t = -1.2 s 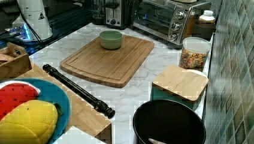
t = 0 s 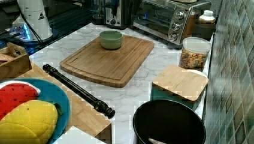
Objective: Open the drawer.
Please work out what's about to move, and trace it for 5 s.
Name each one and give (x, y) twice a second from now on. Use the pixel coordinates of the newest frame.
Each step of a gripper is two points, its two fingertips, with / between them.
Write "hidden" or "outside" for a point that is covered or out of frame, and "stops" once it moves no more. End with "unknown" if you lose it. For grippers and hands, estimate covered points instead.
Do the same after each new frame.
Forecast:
wooden drawer with black handle: (48, 114) (48, 114) (48, 114) (48, 114) (48, 114) (48, 114) (48, 114) (51, 112) (57, 108) (62, 104) (73, 97)
black robot gripper: outside (96, 41)/(121, 40) (85, 48)/(114, 45) (73, 56)/(106, 52) (71, 67)/(101, 62) (69, 77)/(97, 71) (69, 87)/(96, 82) (73, 89)/(99, 87) (80, 87)/(106, 87) (86, 84)/(112, 87) (98, 78)/(122, 82)

